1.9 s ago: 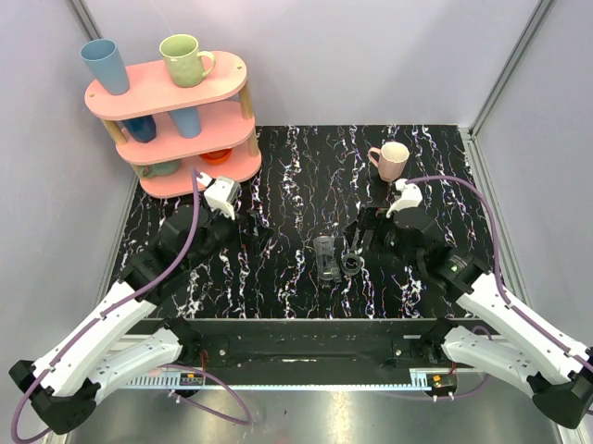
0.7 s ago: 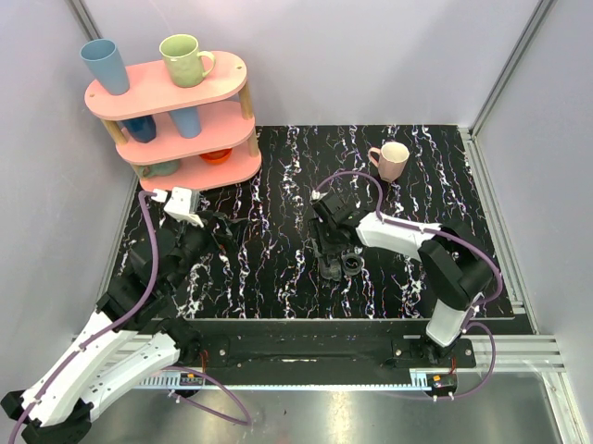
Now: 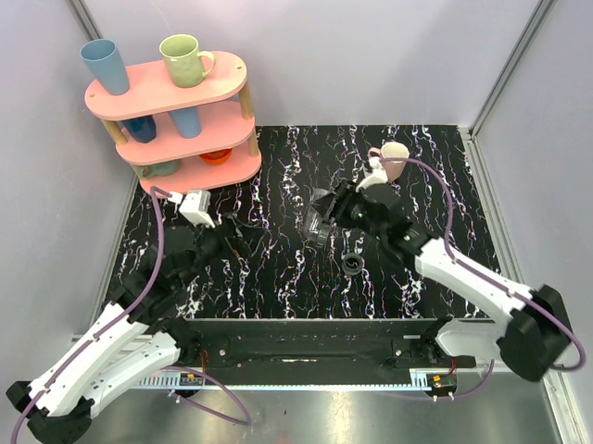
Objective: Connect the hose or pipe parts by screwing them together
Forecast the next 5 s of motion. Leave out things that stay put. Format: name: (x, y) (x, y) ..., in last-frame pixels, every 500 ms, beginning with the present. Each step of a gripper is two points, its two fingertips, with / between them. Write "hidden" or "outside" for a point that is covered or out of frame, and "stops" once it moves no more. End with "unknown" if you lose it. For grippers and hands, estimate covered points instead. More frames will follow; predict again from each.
clear plastic elbow pipe: (318, 217) (323, 221) (323, 226) (322, 234) (318, 237) (309, 239) (304, 247) (302, 256) (301, 262) (295, 264) (296, 242)
left gripper: (266, 230)/(250, 257) (304, 235)/(295, 247) (313, 240)/(305, 249) (318, 243)/(311, 252) (317, 246)/(315, 254) (307, 245)/(307, 255) (302, 250)/(302, 261) (297, 261)/(298, 271) (295, 266)/(297, 277) (296, 253)/(295, 261) (286, 230)/(281, 239)
right gripper: (314, 204)/(328, 219) (323, 206)/(335, 224) (321, 212)/(334, 229) (315, 219)/(331, 235) (311, 223)/(327, 237) (327, 227)/(341, 247) (326, 250)/(348, 268) (325, 230)/(327, 264) (311, 229)/(309, 266) (301, 237)/(299, 268) (299, 231)/(305, 254)

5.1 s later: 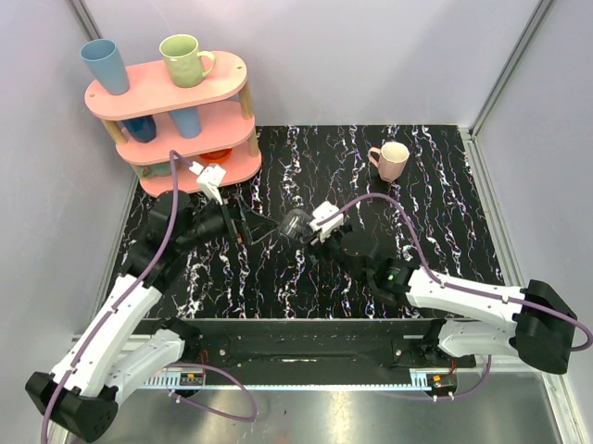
clear plastic elbow pipe: (299, 229) (300, 218) (298, 216) (297, 217) (299, 226) (295, 232) (288, 242) (293, 253) (291, 256) (291, 256) (289, 251)
left gripper: (280, 223)/(273, 232) (289, 221)/(283, 230) (296, 218)/(290, 228) (297, 219)/(291, 228) (298, 224)/(293, 232) (297, 228)/(294, 237) (296, 235)/(294, 245) (297, 246)/(295, 255) (296, 248)/(294, 258) (295, 248)/(293, 256) (294, 241)/(292, 249)
right gripper: (300, 225)/(310, 246) (302, 221)/(308, 244) (303, 222)/(304, 249) (303, 223)/(303, 251) (307, 229)/(307, 259) (312, 230)/(309, 266) (312, 228)/(305, 270) (299, 233)/(296, 272) (294, 236)/(292, 270) (295, 235)/(293, 266) (301, 230)/(297, 265)

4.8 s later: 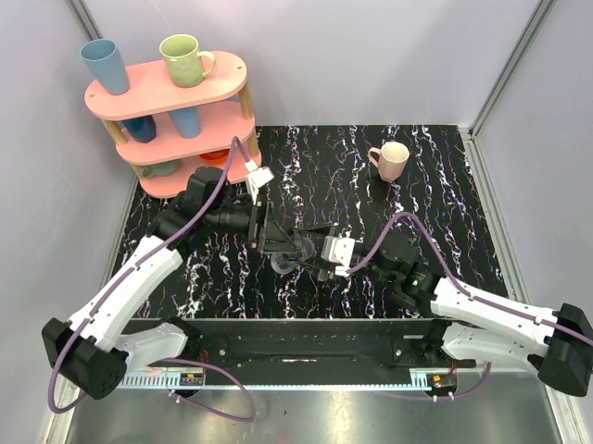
clear plastic elbow pipe: (291, 253) (285, 246) (282, 243) (285, 248) (285, 250) (290, 255) (303, 253) (314, 247) (319, 244) (361, 224) (383, 219)
left gripper: (296, 243)/(294, 252) (291, 236)/(288, 244) (288, 232)/(285, 241) (290, 235)/(287, 244) (291, 238)/(288, 246) (294, 235)/(291, 244) (289, 230)/(285, 237) (295, 235)/(290, 243) (298, 236)/(293, 243) (324, 236)/(322, 246) (342, 244)/(336, 256)
right gripper: (298, 230)/(296, 264) (306, 228)/(299, 267) (307, 226)/(298, 268) (293, 225)/(288, 263) (285, 226)/(283, 259) (293, 230)/(290, 260) (311, 229)/(304, 260) (324, 225)/(312, 255) (330, 222)/(317, 252) (382, 207)/(355, 230) (409, 203)/(376, 224)

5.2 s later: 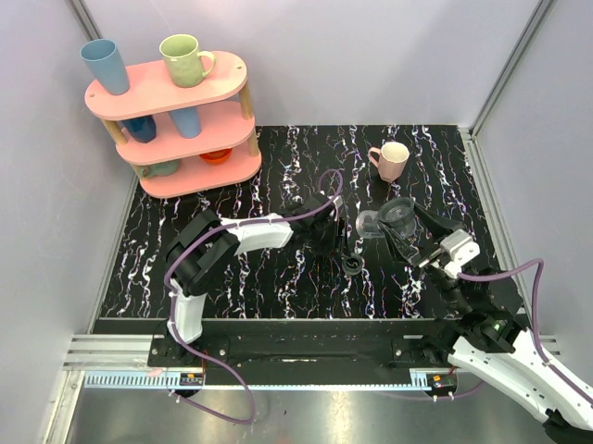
clear plastic elbow pipe: (387, 219) (384, 220) (359, 241) (320, 276) (319, 264) (322, 263) (323, 261) (324, 261) (324, 260) (324, 260) (318, 261)
dark grey threaded ring: (352, 264) (352, 263) (305, 264) (269, 263) (268, 265) (268, 265) (268, 265) (268, 265) (268, 265) (269, 261) (273, 243)
left gripper: (347, 249)/(338, 260) (349, 257)/(344, 264) (300, 255)/(295, 262) (266, 249)/(260, 259) (272, 231)/(263, 247) (280, 256)/(261, 257) (278, 257)/(262, 257) (276, 258)/(261, 258) (277, 259)/(261, 259) (277, 255)/(262, 257) (279, 236)/(270, 245)
right gripper: (413, 204)/(380, 225) (408, 204)/(375, 223) (376, 223)/(354, 248) (321, 254)/(317, 287) (321, 245)/(316, 277) (324, 242)/(320, 274) (326, 240)/(321, 272) (326, 240)/(321, 272) (328, 240)/(322, 272) (327, 240)/(322, 272) (318, 240)/(315, 271)

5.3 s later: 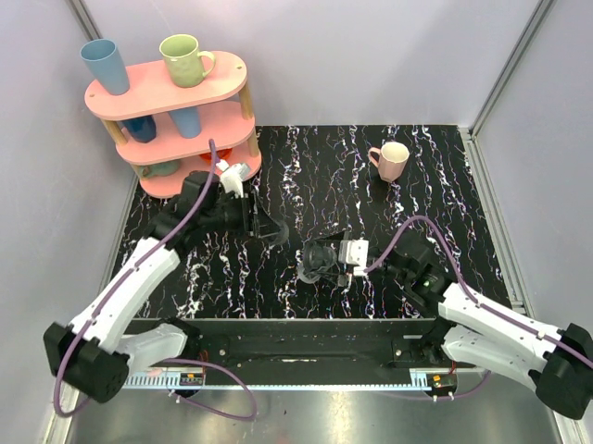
clear plastic elbow pipe: (315, 261) (310, 249) (309, 244) (306, 245) (304, 247) (304, 250) (304, 256) (305, 262) (302, 270) (306, 281) (295, 270)
dark grey threaded ring: (276, 232) (291, 237) (295, 236) (297, 238) (299, 240) (300, 242) (300, 245) (300, 249) (298, 258) (297, 269) (290, 263)
left gripper: (281, 225)/(274, 238) (287, 228)/(284, 240) (290, 228)/(289, 239) (291, 229)/(290, 240) (292, 230)/(291, 241) (293, 232)/(292, 243) (293, 236)/(293, 248) (295, 241)/(294, 255) (291, 247)/(291, 268) (296, 260)/(289, 281) (293, 249)/(286, 280)
right gripper: (313, 240)/(311, 271) (310, 227)/(307, 259) (309, 223)/(306, 255) (307, 224)/(305, 255) (305, 225)/(304, 257) (305, 228)/(304, 258) (305, 234)/(306, 262) (305, 239)/(308, 266) (305, 247)/(309, 273) (305, 257)/(314, 281) (297, 249)/(303, 274)

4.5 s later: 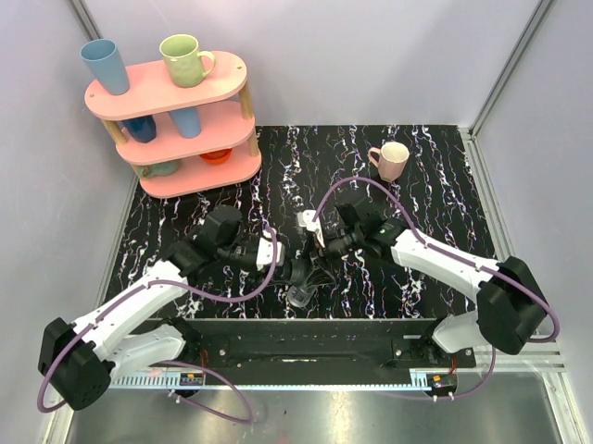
clear plastic elbow pipe: (307, 282) (294, 269) (292, 262) (296, 257) (302, 241) (303, 241) (300, 244) (300, 254) (298, 267) (296, 274) (295, 264)
dark grey threaded ring: (297, 270) (289, 263) (284, 259) (292, 254) (295, 237) (298, 238) (301, 240) (298, 245) (295, 256) (294, 262) (292, 254)
left gripper: (296, 261)/(289, 282) (293, 248)/(285, 280) (284, 237)/(282, 283) (288, 239)/(263, 266) (290, 222)/(271, 238) (294, 225)/(283, 243) (296, 231)/(293, 243) (292, 237)/(291, 248) (292, 246)/(287, 259) (296, 251)/(288, 269) (273, 228)/(282, 256)
right gripper: (305, 258)/(314, 281) (297, 249)/(302, 274) (294, 243)/(298, 272) (299, 240)/(300, 267) (306, 223)/(305, 253) (308, 223)/(306, 253) (307, 226)/(305, 256) (306, 234)/(305, 261) (303, 245)/(306, 271) (301, 251)/(305, 277) (300, 243)/(302, 270)

